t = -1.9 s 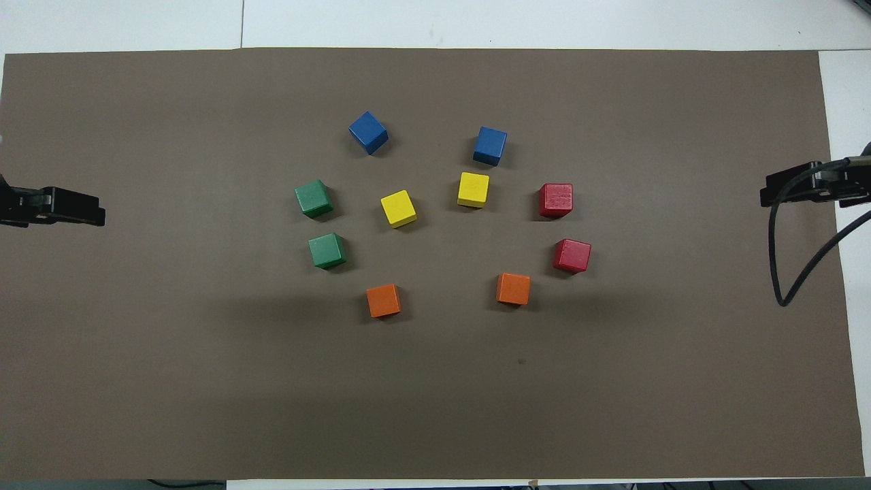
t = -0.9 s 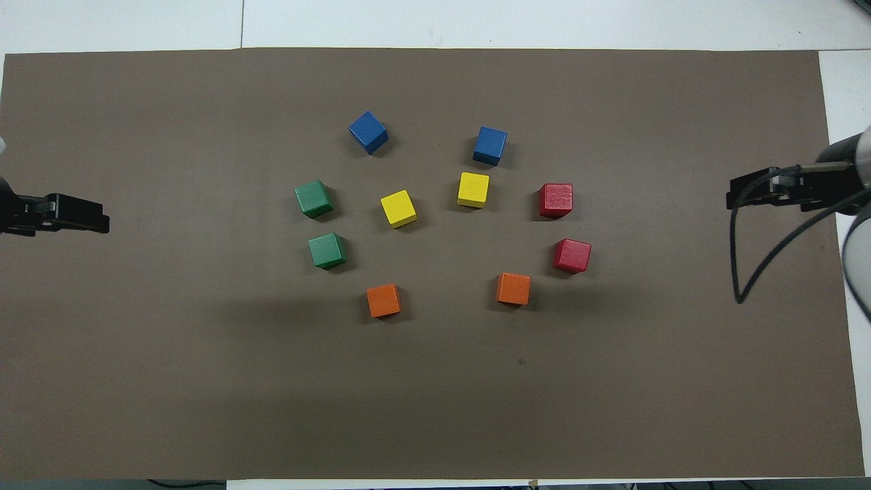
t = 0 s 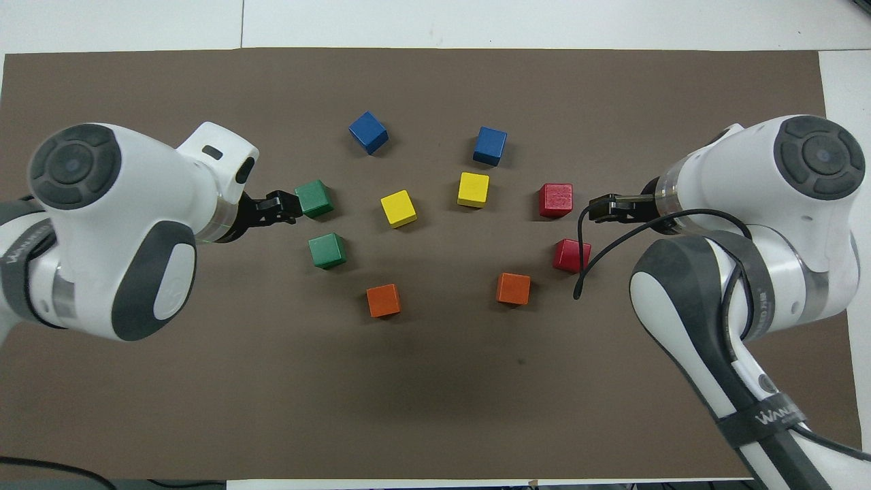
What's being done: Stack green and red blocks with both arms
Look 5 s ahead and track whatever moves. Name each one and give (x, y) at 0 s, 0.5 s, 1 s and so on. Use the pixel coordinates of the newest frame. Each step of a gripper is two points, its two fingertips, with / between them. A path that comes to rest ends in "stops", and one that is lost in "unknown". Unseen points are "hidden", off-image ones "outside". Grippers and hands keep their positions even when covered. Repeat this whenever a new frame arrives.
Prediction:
green block: (327, 250) (327, 250) (327, 250) (327, 250) (327, 250) (328, 250) (318, 247) (223, 223) (100, 236) (118, 239) (124, 241)
red block: (572, 256) (572, 256) (572, 256) (572, 256) (572, 256) (572, 256) (571, 256) (580, 247) (658, 205) (719, 199) (706, 215)
robot's left gripper: (287, 214)/(231, 230) (322, 215)/(274, 233) (341, 221)/(296, 240) (347, 232)/(304, 252) (352, 238)/(310, 259) (351, 240)/(313, 260) (344, 244)/(320, 256) (228, 219)/(200, 228) (117, 241)/(88, 242) (134, 243)/(107, 243) (139, 243)/(112, 243)
robot's right gripper: (657, 219)/(600, 216) (614, 224)/(561, 219) (605, 244)/(555, 234) (611, 262)/(562, 252) (608, 263)/(559, 252) (604, 264)/(556, 254) (601, 267)/(555, 256) (583, 266)/(556, 261) (679, 212)/(649, 212) (732, 209)/(702, 212) (716, 224)/(688, 227)

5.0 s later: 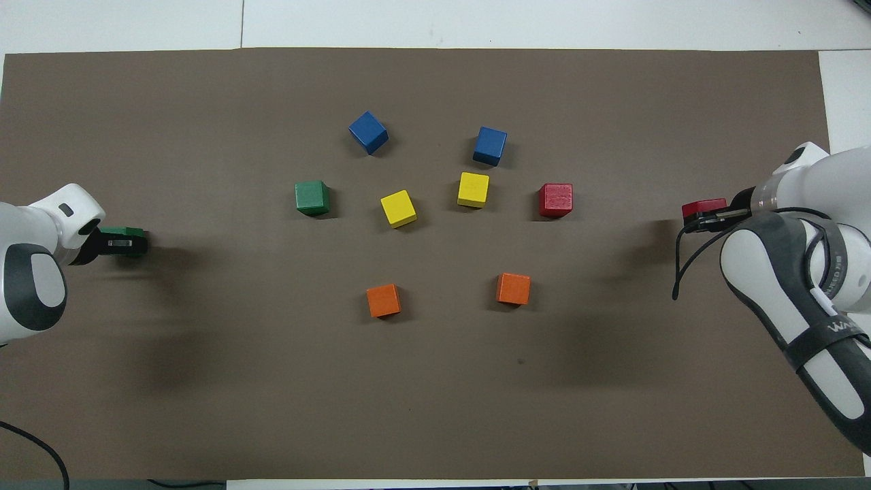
green block: (312, 197) (312, 197) (312, 197) (312, 197) (312, 197) (312, 197) (313, 198) (315, 198) (279, 188) (174, 187) (104, 206)
robot's left gripper: (139, 243)/(112, 243) (142, 244)/(112, 244) (134, 229)/(86, 230) (204, 177)/(152, 187) (292, 176)/(243, 186) (320, 175)/(273, 181) (335, 189)/(289, 193) (326, 196)/(300, 199) (310, 186)/(284, 191) (191, 183)/(160, 187) (113, 210)/(82, 209)
robot's right gripper: (716, 224)/(688, 227) (708, 231)/(681, 233) (713, 233)/(687, 235) (710, 234)/(684, 236) (723, 233)/(677, 236) (739, 200)/(687, 204) (666, 174)/(609, 173) (623, 182)/(569, 182) (583, 186)/(533, 185) stops

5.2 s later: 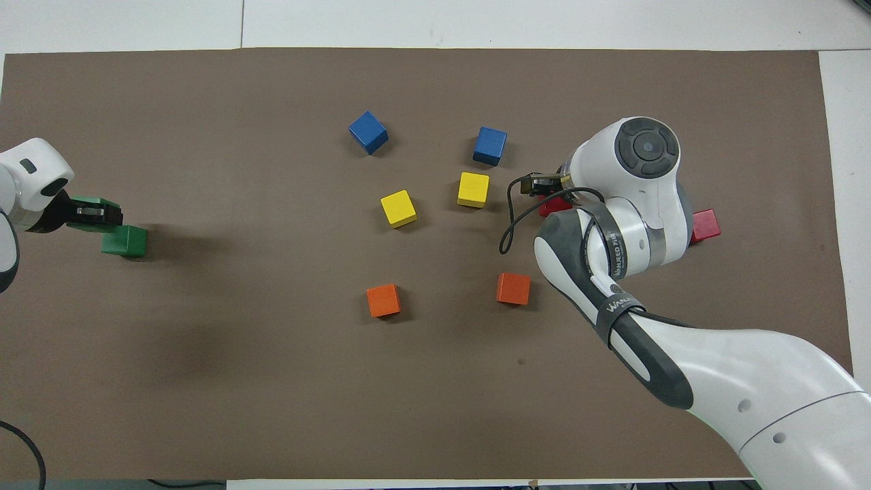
green block: (90, 215) (92, 230) (101, 231) stops
red block: (555, 200) (557, 201) (565, 195) (674, 193) (722, 212) (721, 224) stops
robot's left gripper: (114, 217)/(83, 216) (115, 232)/(85, 232) (120, 232)/(90, 232) (123, 234)/(94, 234) (123, 235)/(93, 233) (131, 238)/(83, 235) (120, 229)/(68, 226) (72, 201)/(11, 203) (65, 222)/outside (70, 243)/outside (79, 238)/(6, 245)
robot's right gripper: (580, 193)/(533, 190) (574, 198)/(535, 196) (576, 191)/(548, 190) (696, 177)/(664, 179) (740, 209)/(709, 213) (731, 222)/(702, 228) stops

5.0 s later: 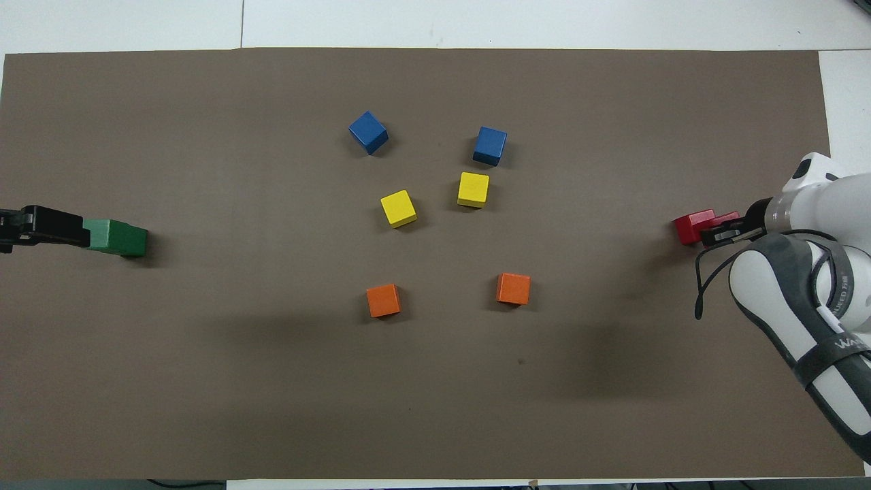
robot's right gripper: (731, 225)/(704, 233) (721, 223)/(693, 231) (722, 223)/(694, 230) (724, 223)/(696, 230) (724, 223)/(696, 230) (734, 220)/(691, 231) (740, 206)/(690, 217) (752, 197)/(693, 203) (791, 199)/(726, 206) (845, 192)/(770, 201) (849, 186)/(772, 195)

